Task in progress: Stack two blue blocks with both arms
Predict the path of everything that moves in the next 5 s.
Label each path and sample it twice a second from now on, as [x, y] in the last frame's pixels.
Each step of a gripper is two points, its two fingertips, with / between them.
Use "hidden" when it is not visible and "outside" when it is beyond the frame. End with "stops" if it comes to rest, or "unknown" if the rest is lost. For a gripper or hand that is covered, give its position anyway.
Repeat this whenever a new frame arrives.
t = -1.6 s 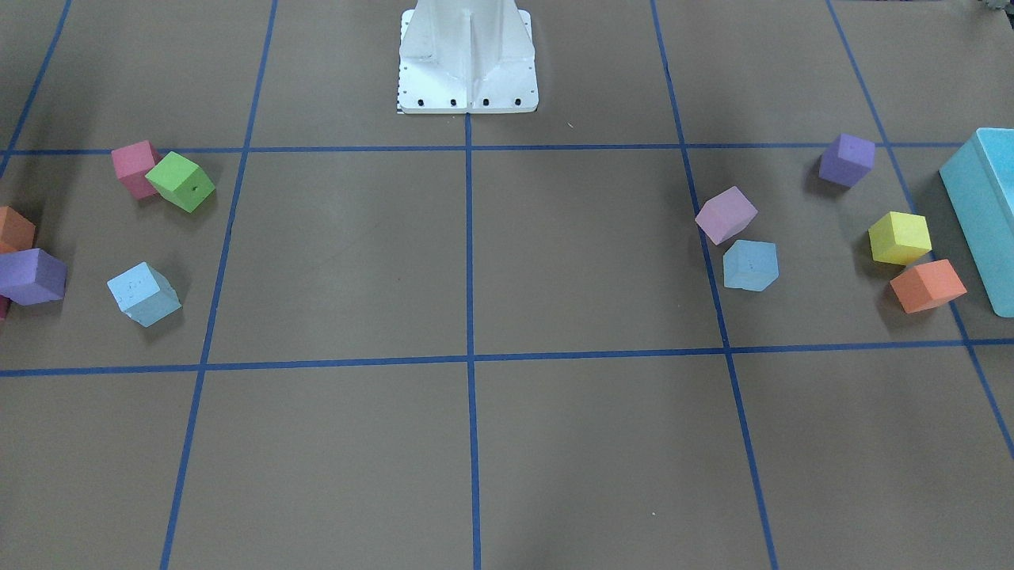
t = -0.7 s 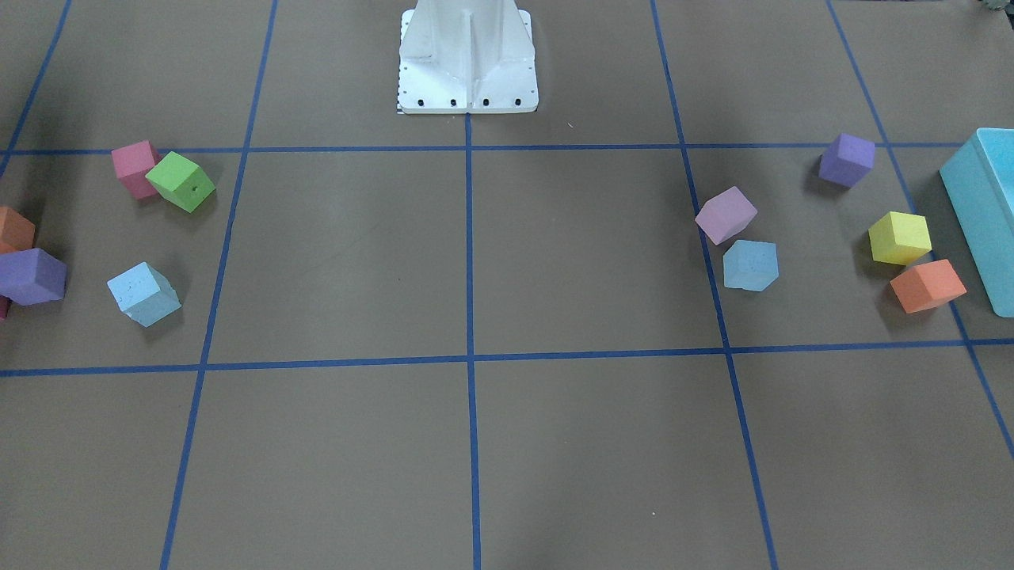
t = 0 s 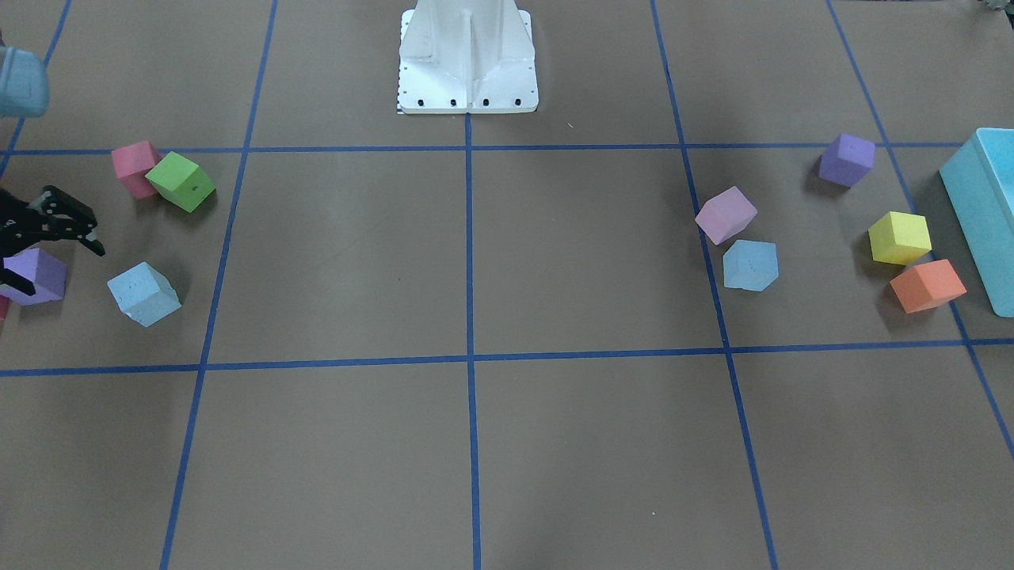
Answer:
light blue block: [144, 295] [144, 295] [144, 295] [146, 295] [147, 295] [226, 280] [310, 265] [388, 255] [443, 262] [454, 262] [463, 262]
robot's right gripper: [100, 254]/[34, 290] [154, 263]/[93, 297] [162, 269]/[103, 301] [167, 277]/[110, 307] [175, 278]/[123, 306] [175, 279]/[141, 298] [287, 268]/[253, 280] [411, 244]/[376, 250] [460, 261]/[426, 264] [479, 262]/[446, 264] [484, 262]/[452, 264]

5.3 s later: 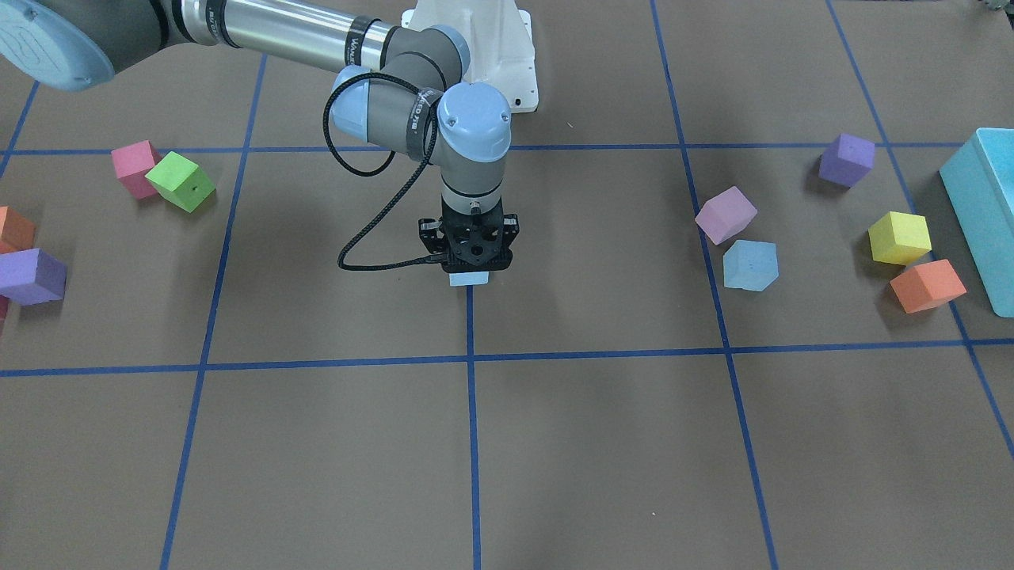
robot's left gripper: outside outside outside outside outside/[967, 244] [943, 284]/[878, 266] [864, 287]/[803, 273] [805, 279]/[748, 267] [787, 273]/[733, 261] [773, 268]/[720, 258] [761, 270]/[726, 263]
robot's right gripper: [484, 262]/[452, 264] [490, 260]/[449, 263] [499, 255]/[440, 261] [405, 286]/[337, 295] [213, 295]/[138, 309] outside outside stops

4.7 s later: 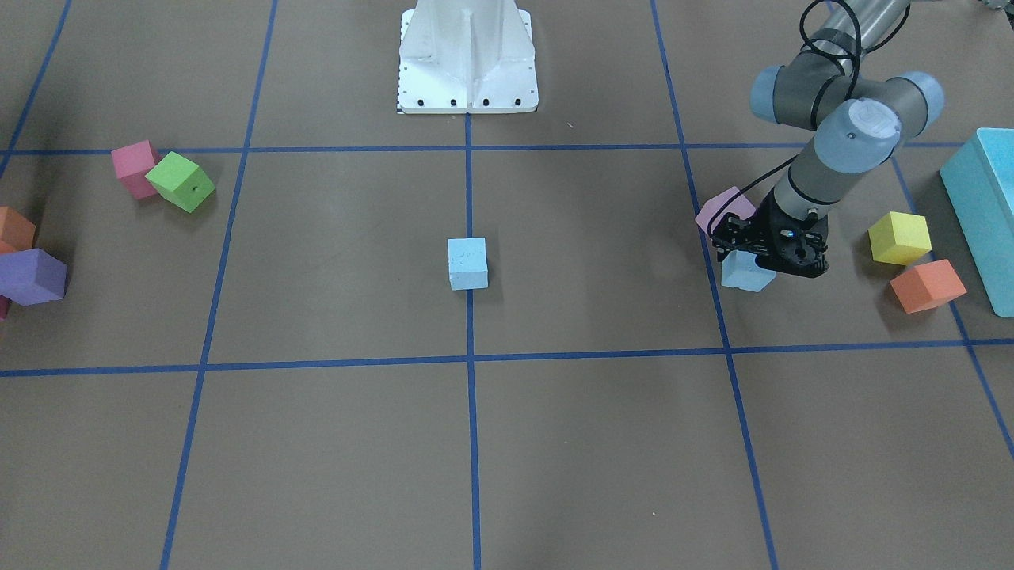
light blue block: [749, 266] [725, 266] [700, 266] [605, 243] [548, 238] [508, 241] [469, 244] stops
robot's left gripper: [770, 269]/[721, 259] [758, 269]/[725, 262] [722, 269]/[688, 263] [619, 240]/[583, 241] [536, 232]/[499, 235] [493, 240]/[457, 243] [487, 245]/[451, 248] [488, 246]/[452, 249] [490, 245]/[449, 248] [491, 233]/[431, 234] [575, 229]/[509, 224]

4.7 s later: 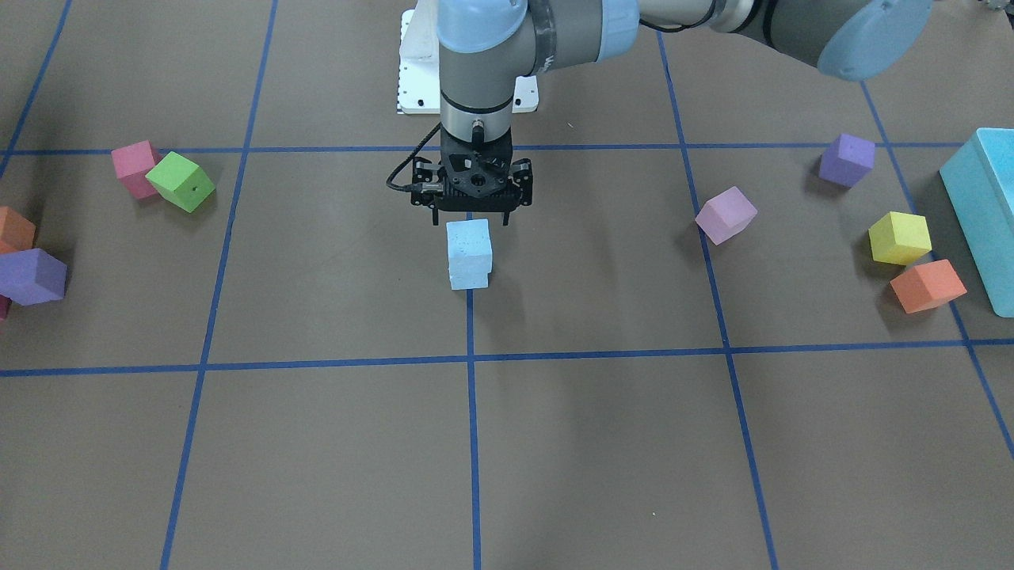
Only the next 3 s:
robot's left gripper: [503, 226]/[440, 225] [683, 248]/[616, 236] [948, 260]/[875, 240] outside outside stops

